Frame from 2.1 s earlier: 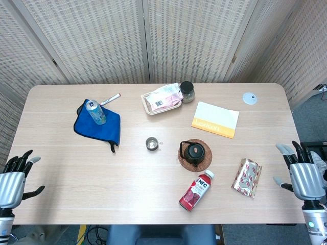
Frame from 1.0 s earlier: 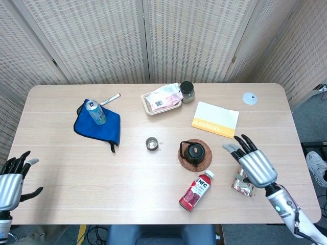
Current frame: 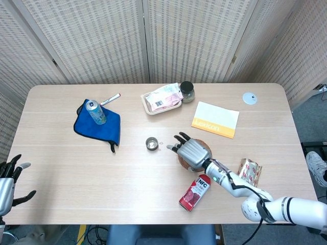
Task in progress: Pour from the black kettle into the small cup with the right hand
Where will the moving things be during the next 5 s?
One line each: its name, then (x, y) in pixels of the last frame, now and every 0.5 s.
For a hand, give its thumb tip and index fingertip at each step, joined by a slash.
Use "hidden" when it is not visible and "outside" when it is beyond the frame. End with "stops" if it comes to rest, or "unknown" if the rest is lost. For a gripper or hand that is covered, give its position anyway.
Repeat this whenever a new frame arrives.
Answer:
left robot hand: (35, 191)/(30, 164) (33, 192)/(27, 165) (32, 192)/(27, 165) (33, 192)/(28, 165) (36, 191)/(30, 165) (37, 192)/(31, 165) (37, 193)/(31, 166) (35, 193)/(30, 166) (34, 194)/(28, 167) (33, 195)/(27, 168) (31, 196)/(24, 169)
right robot hand: (189, 169)/(167, 146) (187, 167)/(165, 147) (188, 166)/(169, 146) (198, 165)/(180, 145) (210, 165)/(193, 143) (217, 160)/(200, 137) (220, 159)/(203, 137) (219, 167)/(202, 144) (216, 171)/(199, 148) (209, 171)/(194, 149) (203, 171)/(187, 148)

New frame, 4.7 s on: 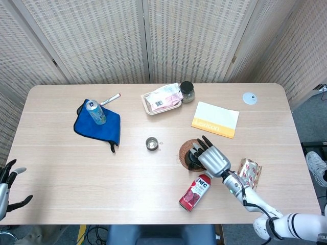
black kettle: (196, 158) (194, 155) (190, 149) stops
round woven coaster: (196, 155) (194, 153) (191, 146) stops
right robot hand: (206, 172)/(191, 150) (200, 170)/(184, 147) (197, 161)/(181, 139) (205, 170)/(188, 146) (205, 170)/(191, 149) (197, 171)/(193, 150) (191, 172)/(192, 150) (192, 174)/(193, 152) (194, 175)/(195, 154) stops

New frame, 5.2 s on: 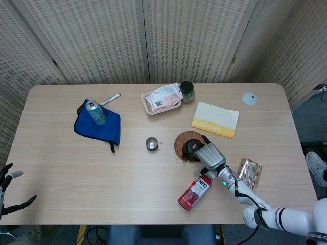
black kettle: (193, 150) (193, 151) (194, 155) (191, 153) (194, 152) (195, 146) (182, 139) (171, 133) (165, 130) stops
left robot hand: (36, 196)/(22, 173) (35, 195)/(21, 173) (36, 196)/(22, 174) (36, 196)/(23, 174) (37, 195)/(24, 174) (36, 196)/(22, 175) (34, 198)/(20, 176) (31, 200)/(17, 178) (28, 202)/(14, 181) (27, 203)/(12, 182) (27, 204)/(11, 183)
right robot hand: (194, 173)/(195, 154) (187, 167)/(191, 150) (183, 160)/(190, 145) (181, 158)/(189, 144) (183, 152)/(190, 144) (185, 144)/(189, 140) (171, 137)/(174, 133) (159, 133)/(161, 128) (151, 133)/(153, 127) (148, 134)/(150, 127) (148, 134)/(149, 126)

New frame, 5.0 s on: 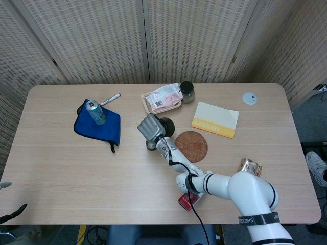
black kettle: (163, 128) (163, 127) (165, 126) (165, 125) (163, 124) (163, 124) (162, 123) (162, 125) (165, 128) (176, 131) (189, 136)
left robot hand: (27, 204)/(11, 183) (26, 205)/(11, 184) (26, 205)/(11, 184) (25, 206)/(9, 185) (24, 206)/(8, 186) (24, 206)/(8, 186) (23, 207)/(7, 186) (23, 207)/(7, 187) (24, 208)/(7, 187) (31, 206)/(16, 184) (38, 205)/(24, 182)
right robot hand: (148, 134)/(149, 126) (147, 133)/(149, 125) (148, 133)/(149, 125) (147, 133)/(149, 125) (146, 134)/(149, 125) (146, 135)/(148, 126) (145, 135)/(147, 126) (146, 136)/(148, 127) (148, 135)/(150, 127) (163, 131)/(165, 127) (178, 133)/(180, 129)

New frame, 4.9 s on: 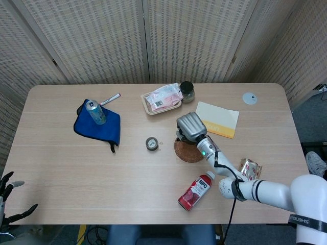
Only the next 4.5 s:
black kettle: (188, 135) (192, 140) (193, 142) (192, 143) (188, 144) stops
left robot hand: (37, 205)/(24, 182) (38, 205)/(25, 183) (38, 205)/(25, 183) (38, 205)/(25, 183) (39, 206)/(26, 184) (39, 206)/(26, 184) (39, 205)/(26, 183) (39, 203)/(26, 181) (47, 198)/(36, 175) (56, 193)/(46, 169)
right robot hand: (177, 132)/(179, 129) (182, 137)/(185, 133) (182, 141)/(184, 136) (181, 142)/(184, 136) (180, 148)/(183, 135) (180, 150)/(182, 135) (180, 152)/(177, 132) (186, 142)/(177, 112) (234, 145)/(231, 111) (260, 171)/(264, 136)

